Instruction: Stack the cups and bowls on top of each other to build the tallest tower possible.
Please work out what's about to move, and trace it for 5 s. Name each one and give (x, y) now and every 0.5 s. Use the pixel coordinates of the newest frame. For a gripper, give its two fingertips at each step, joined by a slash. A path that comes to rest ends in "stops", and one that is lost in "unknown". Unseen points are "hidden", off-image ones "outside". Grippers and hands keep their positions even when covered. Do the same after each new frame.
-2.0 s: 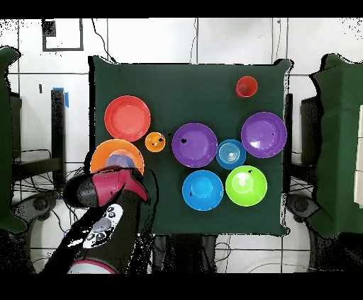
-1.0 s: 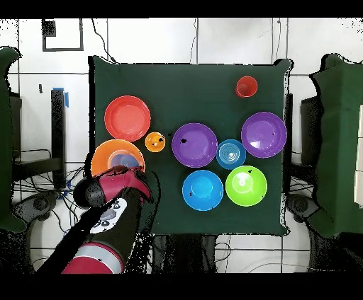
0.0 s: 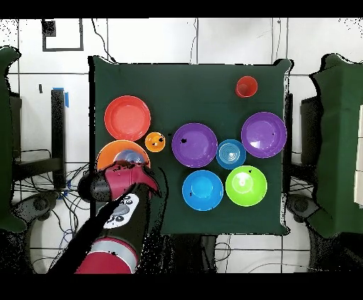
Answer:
gripper: (134, 160)/(144, 161) (134, 158)/(144, 159) (134, 158)/(144, 159) (131, 157)/(141, 158) (127, 155)/(138, 157) (128, 154)/(139, 156) (139, 154)/(150, 156) (145, 153)/(156, 156) stops

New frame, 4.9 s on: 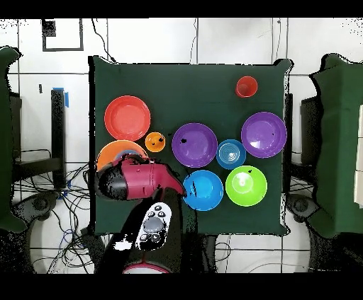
gripper: (143, 155)/(154, 157) (145, 155)/(156, 157) (147, 156)/(158, 158) (149, 160)/(160, 161) (150, 161)/(160, 162) (150, 161)/(160, 162) (149, 160)/(160, 162) (149, 160)/(160, 162) (154, 161)/(154, 161) stops

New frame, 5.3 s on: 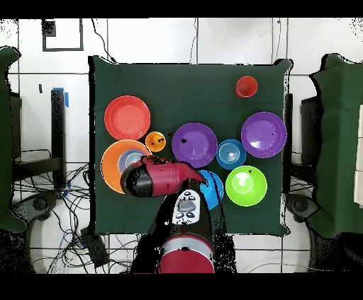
gripper: (162, 158)/(162, 158) (174, 157)/(174, 157) (171, 157)/(171, 157) (169, 155)/(169, 155) (165, 153)/(165, 153) (162, 153)/(162, 153) (156, 155)/(156, 155) (150, 161)/(150, 161) (150, 170)/(152, 170) (146, 172)/(157, 172) (146, 172)/(157, 172)

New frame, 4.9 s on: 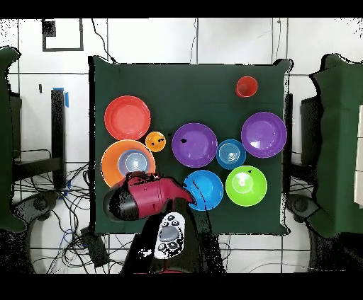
gripper: (146, 172)/(157, 172) (147, 172)/(158, 172) (150, 173)/(160, 173) (153, 175)/(164, 176) (154, 176)/(165, 176) (147, 180)/(158, 180) (147, 184)/(157, 184) (149, 182)/(159, 182) stops

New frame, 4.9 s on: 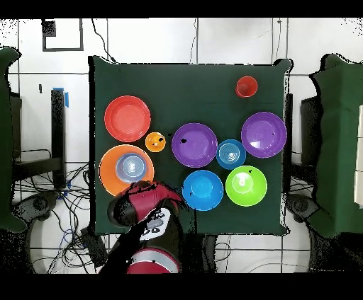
orange bowl: (126, 172) (126, 172) (126, 172) (126, 173) (127, 173) (128, 173) (129, 173) (130, 172) (134, 167) (141, 160) (141, 159)
translucent blue bowl: (131, 168) (130, 168) (130, 168) (130, 168) (131, 168) (133, 169) (134, 170) (135, 168) (140, 163) (147, 157) (147, 157)
small orange cup: (155, 142) (155, 142) (155, 142) (155, 142) (155, 142) (155, 142) (155, 142) (155, 142) (157, 141) (163, 134) (168, 123)
gripper: (150, 181)/(160, 181) (150, 181)/(160, 181) (149, 180)/(159, 180) (149, 180)/(159, 180) (152, 179)/(157, 179) (153, 178)/(155, 178) (154, 178)/(155, 178) (154, 176)/(156, 176) (159, 167)/(160, 167) (166, 163)/(166, 163) (165, 163)/(166, 163)

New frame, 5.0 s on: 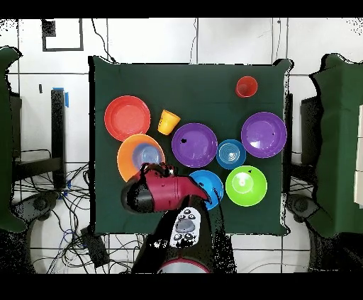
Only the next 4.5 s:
orange bowl: (141, 159) (141, 159) (143, 159) (146, 158) (147, 158) (150, 158) (154, 160) (155, 160) (156, 160) (159, 161)
translucent blue bowl: (147, 157) (143, 158) (145, 157) (147, 157) (149, 157) (152, 157) (154, 159) (155, 159) (155, 159) (158, 159)
gripper: (165, 163)/(165, 163) (165, 162)/(165, 162) (168, 162)/(168, 162) (171, 163)/(171, 163) (171, 163)/(172, 163) (175, 163)/(175, 163) (180, 164)/(180, 164) (181, 164)/(181, 164) (181, 164)/(181, 164) (184, 164)/(184, 164)

